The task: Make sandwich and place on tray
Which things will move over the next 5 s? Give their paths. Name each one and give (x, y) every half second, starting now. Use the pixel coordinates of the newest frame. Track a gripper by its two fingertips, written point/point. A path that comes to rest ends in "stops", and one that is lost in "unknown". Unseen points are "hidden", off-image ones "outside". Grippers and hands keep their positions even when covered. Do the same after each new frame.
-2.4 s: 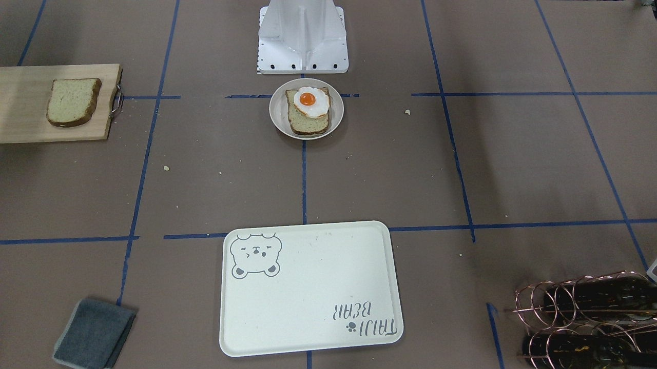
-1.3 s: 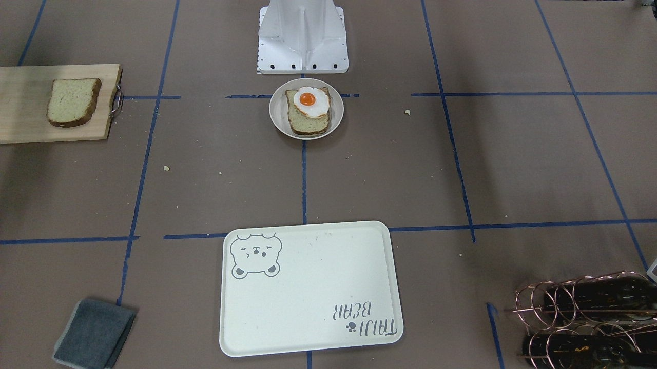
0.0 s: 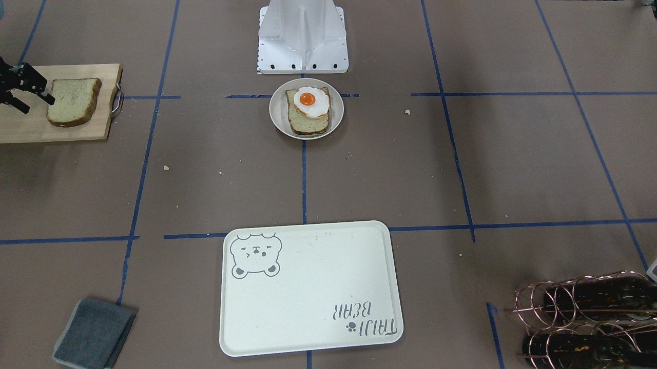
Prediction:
plain bread slice: (74, 101) (74, 101) (74, 101) (76, 101) (78, 101) (107, 88) (187, 91) (271, 96) (305, 99) stops
robot's right gripper: (53, 103)/(28, 111) (57, 102)/(37, 108) (60, 102)/(43, 108) (58, 106)/(49, 109) (60, 105)/(56, 106) (86, 92)/(85, 93) (164, 101)/(163, 102) (267, 101)/(265, 102) (292, 103)/(290, 103) (291, 107)/(285, 109) (274, 97)/(246, 102)

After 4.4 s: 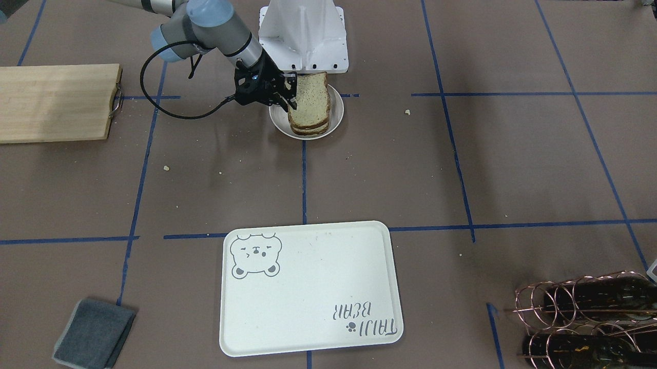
robot's left gripper: outside outside outside outside outside (609, 134)/(568, 108) (461, 117)/(427, 101) (381, 115)/(359, 111) (353, 117)/(335, 115) (349, 117)/(335, 116) (341, 113)/(338, 113)
robot's right gripper: (291, 107)/(288, 109) (281, 96)/(259, 101) (231, 117)/(192, 122) (106, 138)/(62, 148) outside outside outside outside stops

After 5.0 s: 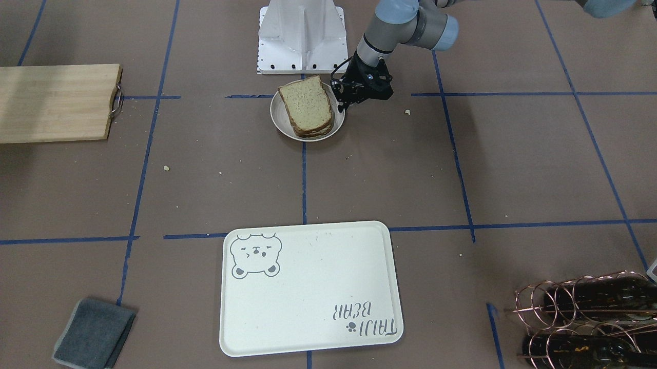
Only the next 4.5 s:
plain bread slice: (306, 105) (308, 127) (310, 174) (311, 259) (305, 272) (299, 284) (296, 292) stops
small white plate: (307, 111) (311, 132) (315, 176) (319, 257) (314, 269) (309, 281) (306, 289) stops
bread slice with egg topping: (310, 113) (312, 134) (316, 178) (320, 259) (315, 270) (309, 282) (305, 289) stops
fried egg: hidden hidden hidden (324, 248) (319, 259) (314, 270) (311, 278) stops
robot's left gripper: (341, 113)/(337, 113) (337, 115)/(336, 114) (356, 167)/(354, 167) (363, 254)/(361, 254) (354, 280)/(351, 281) (376, 266)/(348, 265) (462, 209)/(422, 199) (610, 167)/(564, 156) outside outside

